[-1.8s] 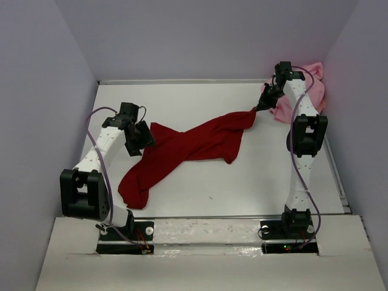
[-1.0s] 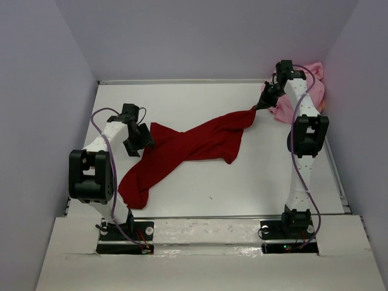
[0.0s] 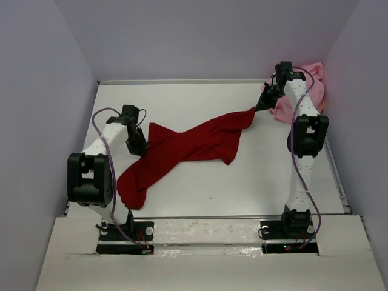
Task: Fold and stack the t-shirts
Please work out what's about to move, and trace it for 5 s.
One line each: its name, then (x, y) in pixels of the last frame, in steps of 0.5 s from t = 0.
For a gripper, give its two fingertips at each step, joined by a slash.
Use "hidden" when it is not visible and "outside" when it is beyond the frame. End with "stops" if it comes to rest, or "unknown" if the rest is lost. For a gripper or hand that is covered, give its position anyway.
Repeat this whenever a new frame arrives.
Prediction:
red t-shirt: (184, 150) (189, 155) (193, 161) stops
robot's left gripper: (144, 154)/(144, 154) (157, 171)/(157, 171) (154, 186)/(167, 183) (144, 159)/(163, 155) (142, 155)/(160, 153) (157, 149)/(174, 152) (155, 154)/(172, 157) (152, 156)/(170, 158) (152, 148)/(171, 141) (141, 151)/(153, 135) (147, 141)/(154, 126)
robot's right gripper: (255, 111)/(255, 111) (256, 122)/(256, 122) (255, 119)/(255, 119) (255, 119)/(255, 119) (255, 118)/(255, 118) (254, 117)/(254, 117) (253, 116)/(253, 116) (253, 116)/(253, 116) (253, 116)/(253, 116) (255, 115)/(255, 115) (256, 113)/(256, 113)

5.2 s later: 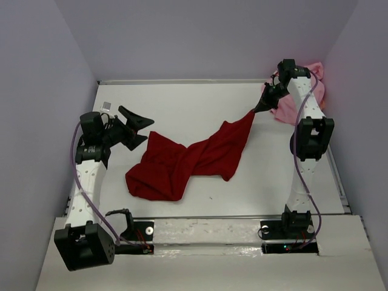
red t-shirt: (191, 161) (191, 161) (191, 161) (189, 162) (189, 162) (189, 162) (190, 161) (189, 159) (184, 158) (178, 161) (181, 164)
robot's left gripper: (147, 135)/(153, 121) (153, 136)/(160, 121) (152, 173)/(157, 158) (152, 179)/(157, 167) (153, 174)/(158, 162) (158, 169)/(158, 169) (160, 167)/(160, 167) (136, 143)/(136, 143) (100, 134)/(100, 134) (96, 143)/(96, 143) (113, 167)/(113, 167)
robot's right gripper: (253, 112)/(253, 112) (249, 114)/(249, 114) (249, 115)/(249, 115) (243, 118)/(243, 118) (244, 118)/(244, 118) (244, 118)/(244, 118) (244, 118)/(244, 118) (247, 128)/(247, 128) (258, 133)/(258, 133) (254, 178)/(254, 178) (257, 195)/(257, 195)

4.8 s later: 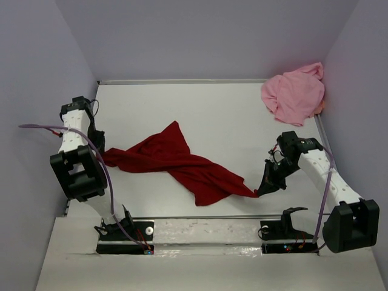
red t-shirt: (181, 164) (182, 166) (183, 168) (184, 170) (189, 171) (190, 161) (189, 142) (188, 124) (179, 115) (177, 151) (187, 182)
robot's left gripper: (102, 154)/(102, 154) (122, 183)/(122, 183) (127, 179)/(127, 179) (153, 190)/(153, 190) (169, 191)/(169, 191) (188, 182)/(188, 182) (172, 144)/(172, 144) (122, 81)/(122, 81) (108, 94)/(108, 94) (123, 99)/(123, 99) (113, 112)/(113, 112)
robot's right gripper: (257, 195)/(257, 195) (257, 194)/(257, 194) (256, 187)/(256, 187) (255, 183)/(255, 183) (254, 182)/(254, 182) (254, 180)/(254, 180) (255, 159)/(255, 159) (260, 86)/(260, 86) (251, 87)/(251, 87) (276, 123)/(276, 123) (282, 130)/(282, 130)

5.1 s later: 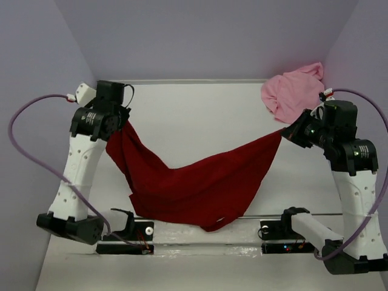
red t-shirt: (192, 184) (198, 168) (201, 162) stops
robot's left gripper: (121, 116)/(121, 116) (137, 113)/(137, 113) (139, 131)/(139, 131) (143, 154)/(143, 154) (145, 143)/(148, 140) (153, 149)/(170, 140) (140, 121)/(154, 117) (128, 111)/(147, 104) (135, 134)/(151, 125) (142, 138)/(155, 128) (144, 134)/(155, 124)
robot's right gripper: (282, 130)/(282, 130) (270, 128)/(270, 128) (267, 137)/(267, 137) (262, 153)/(262, 153) (261, 155)/(261, 155) (260, 152)/(260, 152) (258, 147)/(258, 147) (257, 139)/(257, 139) stops

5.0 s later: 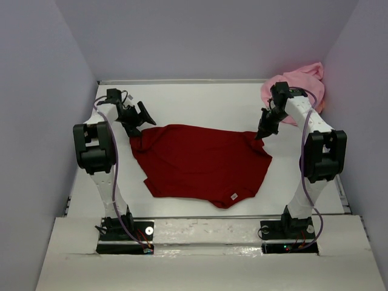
red t-shirt: (201, 162) (201, 162) (197, 160) (195, 158) (183, 150) (174, 152) (172, 155) (169, 158) (168, 158) stops
robot's left gripper: (144, 134)/(155, 124) (149, 133)/(154, 128) (142, 129)/(148, 122) (143, 125)/(143, 125) (138, 101)/(138, 101) (135, 83)/(135, 83) (117, 108)/(117, 108) (110, 120)/(110, 120) (102, 118)/(113, 103) (135, 102)/(149, 93) (129, 114)/(144, 107)
robot's right gripper: (256, 139)/(256, 139) (256, 140)/(256, 140) (256, 140)/(256, 140) (256, 140)/(256, 140) (254, 157)/(254, 157) (256, 183)/(256, 183) (241, 203)/(241, 203) (235, 207)/(235, 207) (235, 206)/(235, 206) (233, 205)/(233, 205) (232, 204)/(232, 204)

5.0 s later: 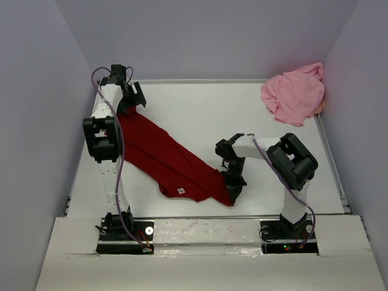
red t-shirt: (166, 158) (166, 158) (166, 158) (166, 153) (166, 141) (167, 140) (175, 139) (180, 142) (178, 148) stops
robot's left gripper: (129, 113)/(145, 107) (130, 120)/(145, 114) (138, 119)/(138, 119) (134, 110)/(134, 110) (128, 83)/(128, 83) (121, 93)/(121, 93) (123, 121)/(124, 121) (128, 145)/(128, 145) (130, 163)/(141, 148) (127, 153)/(138, 139) (130, 157)/(140, 145)
robot's right gripper: (232, 204)/(232, 204) (232, 203)/(232, 203) (231, 203)/(231, 203) (231, 202)/(231, 202) (236, 188)/(236, 188) (243, 162)/(243, 162) (251, 125)/(251, 125) (256, 122)/(256, 122) (256, 133)/(256, 133) stops

